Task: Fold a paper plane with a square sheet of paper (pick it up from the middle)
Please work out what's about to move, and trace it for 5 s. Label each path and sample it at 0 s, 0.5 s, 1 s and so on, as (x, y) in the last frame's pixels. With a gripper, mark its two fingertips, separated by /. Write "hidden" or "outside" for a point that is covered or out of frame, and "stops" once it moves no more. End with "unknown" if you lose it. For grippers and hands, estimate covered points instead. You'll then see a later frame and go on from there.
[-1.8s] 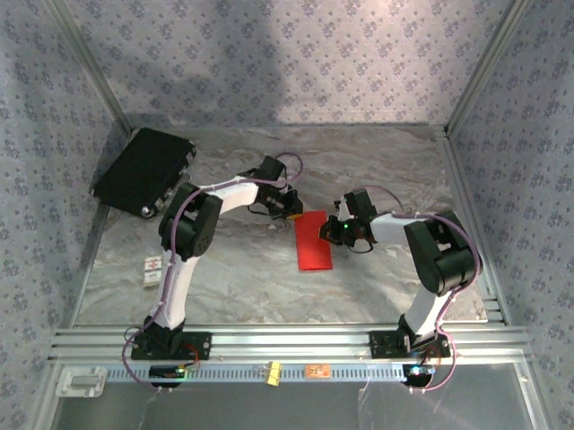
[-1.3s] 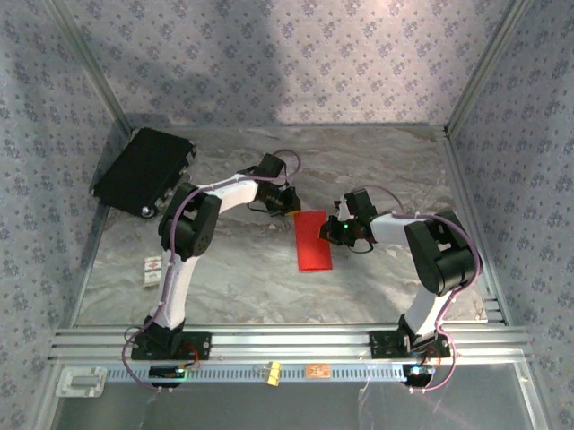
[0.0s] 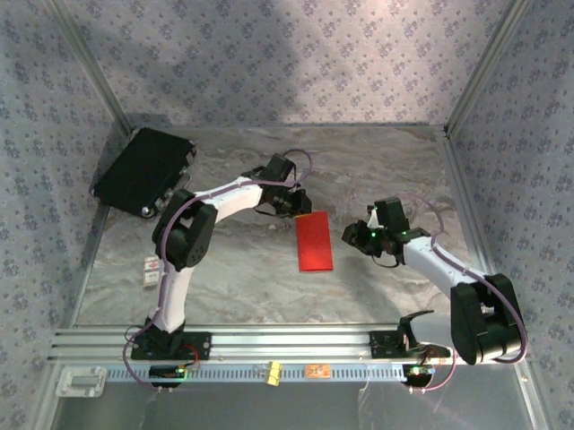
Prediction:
robot's left gripper: (308, 214)/(311, 213) (307, 222)/(309, 221) (306, 224)/(309, 223) (306, 224)/(309, 223) (306, 224)/(309, 223) (306, 224)/(309, 223) (298, 204)/(310, 202) (300, 220)/(311, 220) (310, 239)/(325, 246) (317, 248)/(331, 266) (316, 244)/(330, 262)
robot's right gripper: (343, 237)/(349, 241) (334, 246)/(342, 251) (326, 253)/(335, 259) (321, 246)/(328, 252) (321, 243)/(327, 248) (322, 244)/(325, 247) (323, 237)/(323, 238) (320, 227)/(323, 230) stops

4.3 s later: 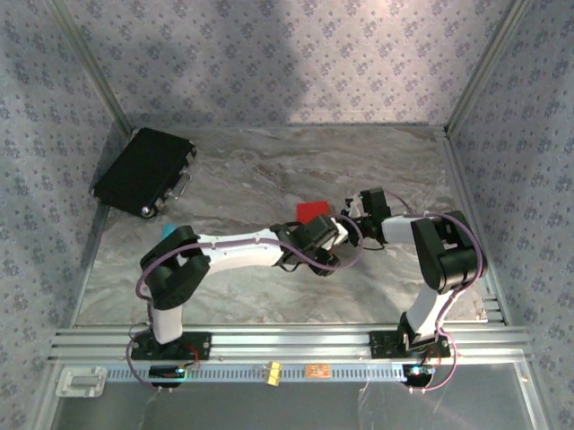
robot's left gripper: (318, 247)/(332, 262) (316, 244)/(329, 262) (316, 246)/(329, 264) (317, 247)/(326, 260) (321, 252)/(323, 255) (319, 249)/(319, 250) (322, 243)/(323, 244) stops
robot's right gripper: (321, 231)/(323, 232) (322, 231)/(323, 232) (322, 231)/(323, 232) (322, 231)/(323, 232) (324, 229)/(327, 233) (338, 227)/(342, 232) (329, 241)/(330, 242) (326, 240)/(328, 241) (329, 247)/(329, 247) stops

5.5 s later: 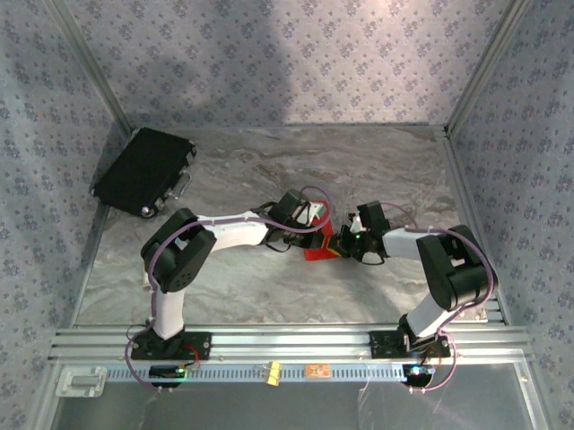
robot's left gripper: (322, 243)/(322, 243) (313, 238)/(313, 238) (309, 237)/(309, 237) stops
robot's right gripper: (328, 247)/(328, 248) (330, 247)/(330, 248) (330, 247)/(330, 248) (330, 248)/(330, 248) (330, 248)/(330, 248) (330, 248)/(330, 248) (330, 248)/(330, 248) (330, 248)/(331, 248) (322, 237)/(322, 237) (313, 236)/(313, 236) (320, 242)/(320, 242)

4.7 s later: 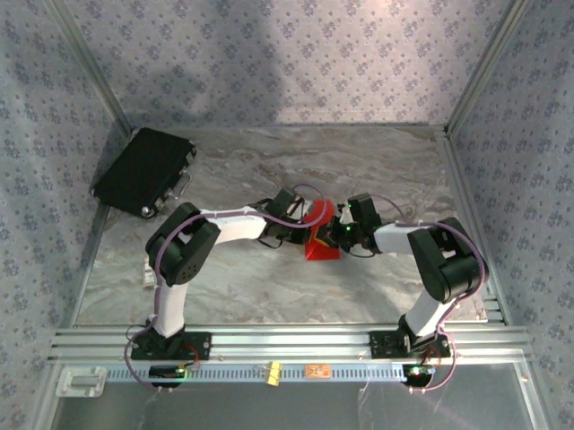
robot's left gripper: (308, 238)/(308, 238) (308, 238)/(308, 238) (309, 238)/(309, 238) (309, 238)/(309, 238) (309, 238)/(309, 238) (310, 237)/(310, 238) (310, 238)/(310, 238) (309, 239)/(309, 239) (309, 239)/(310, 239) (301, 231)/(308, 233) (321, 237)/(321, 237)
robot's right gripper: (315, 237)/(315, 237) (320, 239)/(320, 239) (323, 235)/(323, 235) (326, 230)/(326, 230) (328, 230)/(328, 230) (334, 227)/(334, 227) (339, 223)/(339, 223) (322, 232)/(323, 232) (320, 238)/(321, 238) stops

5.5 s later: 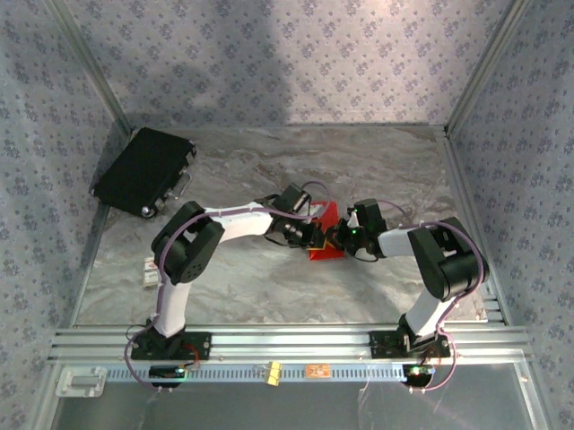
robot's left gripper: (324, 248)/(324, 248) (320, 254)/(320, 254) (318, 257)/(318, 257) (311, 263)/(311, 263) (316, 253)/(316, 253) stops
robot's right gripper: (323, 238)/(323, 238) (323, 238)/(323, 238) (323, 238)/(323, 238) (324, 239)/(324, 239) (325, 239)/(326, 239) (326, 239)/(326, 239) (323, 238)/(323, 239) (325, 242)/(325, 242) (338, 232)/(338, 232) (339, 226)/(339, 226) (335, 234)/(335, 234)

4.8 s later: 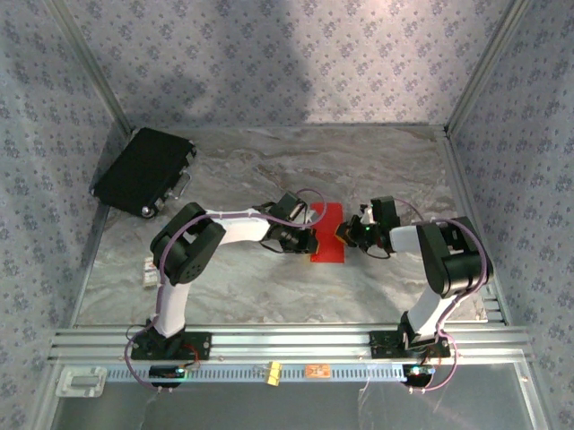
robot's left gripper: (315, 252)/(316, 252) (327, 236)/(327, 236) (326, 250)/(326, 250) (324, 252)/(324, 252) (322, 250)/(326, 250) (319, 246)/(321, 246) (318, 249)/(318, 249) (318, 255)/(318, 255) (318, 255)/(319, 255) (316, 259)/(317, 259) (314, 261)/(314, 261)

